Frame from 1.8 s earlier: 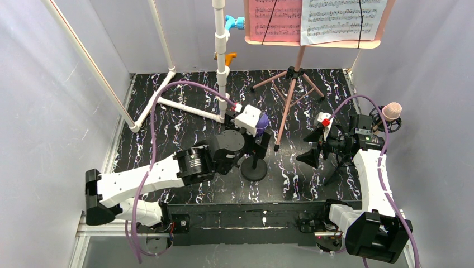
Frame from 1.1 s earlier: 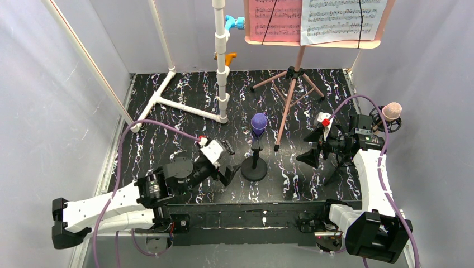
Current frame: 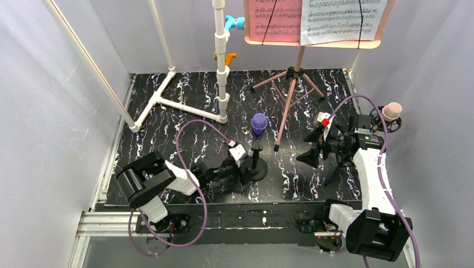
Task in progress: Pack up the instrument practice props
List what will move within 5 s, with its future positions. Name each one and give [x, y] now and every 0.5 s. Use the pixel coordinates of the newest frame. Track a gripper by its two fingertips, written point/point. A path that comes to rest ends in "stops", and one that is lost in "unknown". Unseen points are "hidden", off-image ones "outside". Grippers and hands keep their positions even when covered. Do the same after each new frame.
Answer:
purple toy microphone: [258, 127] [258, 127] [258, 125] [261, 130] [272, 138] [266, 135] stops
black round-base microphone stand: [254, 161] [254, 161] [254, 160] [257, 161] [266, 165] stops
robot's left gripper: [250, 156]/[258, 171] [254, 158]/[259, 165] [257, 158]/[258, 160] [259, 162]/[260, 164] [267, 163]/[269, 164] [263, 161]/[271, 165] [259, 165]/[273, 175] [255, 170]/[268, 190] [244, 142]/[255, 166] [255, 124]/[262, 148] [265, 121]/[272, 144]

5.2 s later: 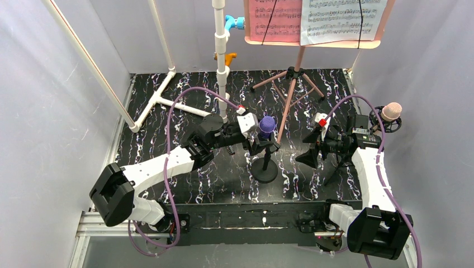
purple toy microphone: [264, 133] [262, 136] [260, 139] [256, 136] [256, 135] [255, 134] [246, 132] [232, 139] [225, 150] [221, 153] [212, 154]
robot's left gripper: [267, 122]/[273, 142] [270, 125]/[273, 133] [264, 126]/[269, 135] [260, 128]/[267, 136] [257, 126]/[264, 132] [255, 124]/[263, 129] [254, 123]/[263, 127] [240, 120]/[250, 124] [231, 129]/[239, 135] [228, 142]/[235, 148] [223, 144]/[231, 151]
robot's right gripper: [295, 159]/[302, 141] [295, 159]/[302, 141] [294, 159]/[301, 142] [293, 161]/[298, 142] [280, 165]/[278, 144] [265, 158]/[265, 137] [265, 147]/[266, 140] [266, 147]/[267, 140] [267, 153]/[269, 134] [276, 157]/[278, 136] [285, 163]/[288, 142]

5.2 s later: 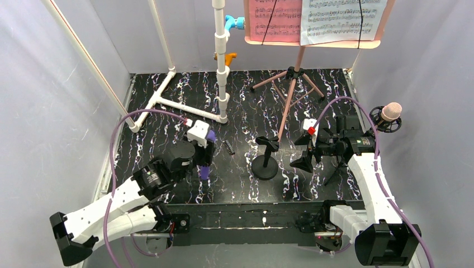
purple toy microphone: [207, 153] [202, 149] [197, 145] [196, 142] [195, 140] [193, 138] [194, 131] [195, 124] [198, 120] stops
robot's left gripper: [207, 141]/[215, 146] [193, 137]/[202, 139] [190, 133]/[197, 132] [188, 131]/[193, 128] [186, 134]/[191, 129] [179, 130]/[184, 125] [178, 129]/[181, 122] [176, 131]/[183, 117] [176, 132]/[184, 115] [176, 134]/[186, 118] [172, 131]/[185, 116]

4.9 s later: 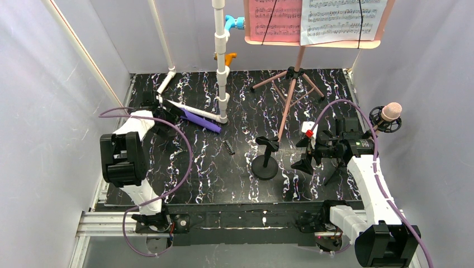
robot's left gripper: [175, 133]/[186, 118] [173, 132]/[186, 119] [184, 138]/[196, 129] [199, 147]/[211, 143] [211, 155]/[222, 156] [221, 157]/[231, 164] [225, 160]/[234, 172] [234, 164]/[243, 181] [239, 165]/[248, 185] [242, 166]/[249, 187] [244, 165]/[252, 187]

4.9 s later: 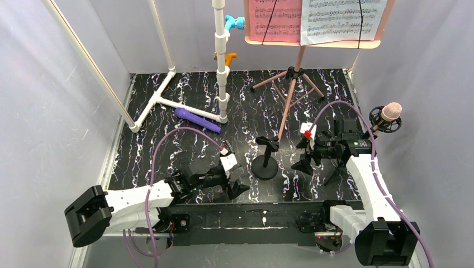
black round-base microphone stand: [265, 158] [265, 158] [265, 158] [265, 158] [265, 158] [265, 158] [265, 159] [263, 161] [253, 164] [243, 167] [228, 164]
robot's left gripper: [243, 166]/[250, 187] [246, 165]/[253, 186] [250, 164]/[257, 185] [252, 163]/[259, 184] [257, 159]/[264, 180] [262, 149]/[271, 169] [267, 145]/[274, 156] [271, 149]/[273, 153] [264, 154]/[266, 157] [255, 157]/[257, 160] [244, 155]/[246, 159]

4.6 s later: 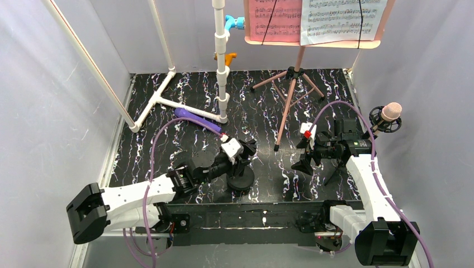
black round-base microphone stand: [241, 167] [224, 163] [207, 160] [194, 153] [187, 148] [183, 141] [177, 131] [172, 125] [169, 120] [167, 118] [165, 116]
robot's left gripper: [248, 156]/[250, 159] [231, 155]/[234, 158] [207, 146]/[211, 148] [191, 140]/[195, 141] [181, 134]/[185, 134] [174, 124]/[178, 124] [169, 115]/[172, 115] [162, 111]/[166, 111] [160, 107]/[164, 106] [158, 104]/[162, 103] [152, 108]/[168, 106]

